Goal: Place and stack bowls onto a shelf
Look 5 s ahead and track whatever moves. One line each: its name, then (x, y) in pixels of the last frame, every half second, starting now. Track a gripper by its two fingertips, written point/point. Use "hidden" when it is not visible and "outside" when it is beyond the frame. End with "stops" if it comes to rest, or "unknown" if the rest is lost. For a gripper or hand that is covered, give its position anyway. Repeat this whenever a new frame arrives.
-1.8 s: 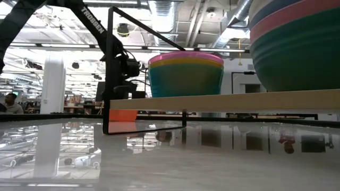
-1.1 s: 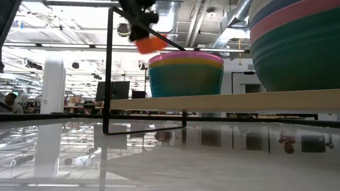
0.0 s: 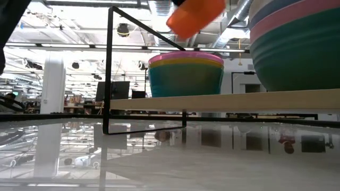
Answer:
orange bowl: (195, 14) (183, 41) (182, 41) (173, 56) (191, 48) (191, 57) (191, 60) stops
stack of teal, yellow and pink bowls: (185, 74) (185, 75) (181, 76) (173, 75) (192, 74) stops
robot's left gripper: (209, 19)/(209, 19) (200, 57)/(200, 57) (199, 58)/(199, 58) (190, 76)/(190, 76) (208, 67)/(208, 67) (208, 68)/(205, 68) (218, 29)/(215, 28) outside (145, 20)/(147, 17) (148, 27)/(148, 21) outside
robot's right gripper: (277, 20)/(277, 21) (277, 20)/(277, 21) (277, 20)/(277, 21) (277, 20)/(278, 20) (277, 20)/(278, 20) (277, 20)/(278, 20) (277, 20)/(278, 20) (272, 17)/(272, 18) (265, 6)/(265, 7) outside (290, 14)/(290, 15)

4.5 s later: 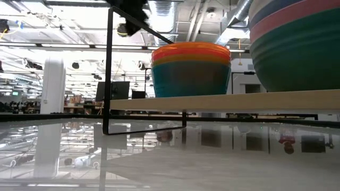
robot's left gripper: (148, 27)/(148, 21) outside outside (88, 36)/(88, 36) (90, 49)/(90, 49) stops
robot's right gripper: outside (290, 14)/(290, 15) (316, 7)/(316, 8) (285, 43)/(285, 44) (267, 67)/(267, 68) (267, 64)/(267, 64) (266, 70)/(266, 71) stops

